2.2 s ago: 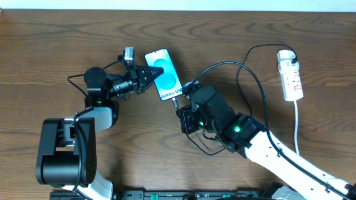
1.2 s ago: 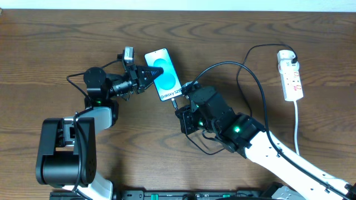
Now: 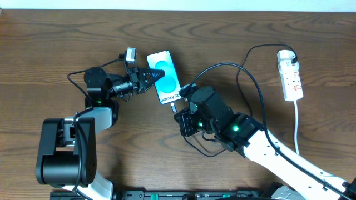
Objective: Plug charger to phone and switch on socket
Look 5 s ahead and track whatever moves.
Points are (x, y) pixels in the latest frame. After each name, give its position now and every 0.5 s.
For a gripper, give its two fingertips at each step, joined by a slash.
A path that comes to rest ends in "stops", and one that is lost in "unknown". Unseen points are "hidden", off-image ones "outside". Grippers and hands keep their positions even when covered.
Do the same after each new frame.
smartphone with blue screen: (165, 77) (165, 77) (165, 78) (166, 77) (168, 74) stops
black charging cable plug: (174, 108) (174, 109) (175, 108) (176, 107) (179, 103) (177, 108) (180, 105) (183, 105) (183, 103) stops
robot's left gripper: (163, 72)/(163, 72) (163, 72)/(163, 72) (164, 73)/(164, 73) (163, 72)/(163, 72) (165, 68)/(165, 68) (168, 67)/(168, 67) stops
robot's right gripper: (175, 118)/(175, 118) (175, 118)/(175, 118) (176, 117)/(176, 117) (175, 117)/(175, 117) (179, 112)/(179, 112) (179, 116)/(179, 116) (183, 113)/(183, 113) (185, 113)/(185, 113) (184, 111)/(184, 111) stops

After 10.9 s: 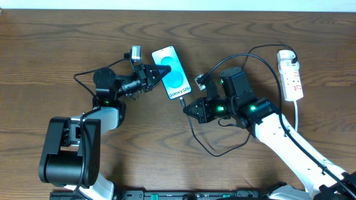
black charging cable plug: (183, 103) (183, 102) (183, 100) (182, 99) (183, 98) (184, 94) (184, 98) (185, 99) (184, 99) (183, 97) (180, 95)
robot's right gripper: (184, 111)/(184, 111) (185, 110)/(185, 110) (185, 108)/(185, 108) (184, 106)/(184, 106) (184, 106)/(184, 106) (185, 98)/(185, 98) (182, 102)/(186, 99) (187, 107)/(199, 99) (187, 109)/(195, 104) (187, 104)/(187, 104) (179, 98)/(179, 98)

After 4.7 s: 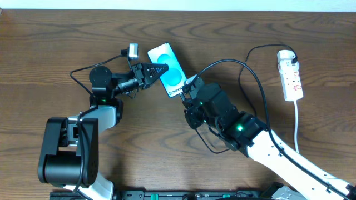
smartphone with blue screen: (169, 70) (166, 66) (173, 74) (194, 66) (193, 77) (192, 82) (193, 83) (193, 86) stops
black charging cable plug: (182, 97) (179, 94) (181, 103) (201, 95) (194, 106) (192, 108) (192, 109) stops
robot's left gripper: (168, 67)/(168, 67) (167, 65)/(167, 65) (173, 72)/(173, 72) (195, 64)/(195, 64) (194, 78)/(194, 78) (193, 80)/(194, 80) (195, 85)/(196, 85) (194, 86)/(195, 86) (194, 85)/(195, 84) (193, 87)/(195, 86) (191, 88)/(196, 86)
robot's right gripper: (184, 102)/(184, 102) (180, 99)/(180, 99) (176, 109)/(200, 91) (226, 94)/(258, 82) (234, 94)/(267, 86) (234, 95)/(266, 87) (231, 93)/(262, 86) (229, 92)/(260, 86) (228, 92)/(260, 86) (227, 92)/(258, 86) (225, 91)/(255, 86)

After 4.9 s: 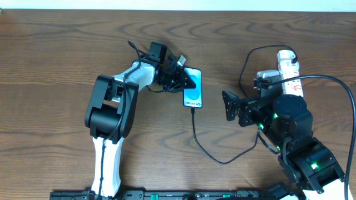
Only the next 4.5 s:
robot's left gripper: (192, 88)/(195, 86) (191, 87)/(197, 84) (183, 86)/(194, 83) (183, 86)/(195, 85) (182, 85)/(195, 85) (181, 84)/(195, 84) (124, 65)/(143, 62) (85, 98)/(117, 95) (78, 135)/(112, 131) (78, 135)/(112, 131)
robot's right gripper: (225, 91)/(255, 86) (225, 91)/(255, 86) (225, 92)/(255, 86) (225, 92)/(255, 86) (225, 93)/(255, 87) (223, 94)/(253, 89) (214, 93)/(242, 89) (248, 93)/(248, 93) (298, 85)/(298, 85) (314, 79)/(314, 79)

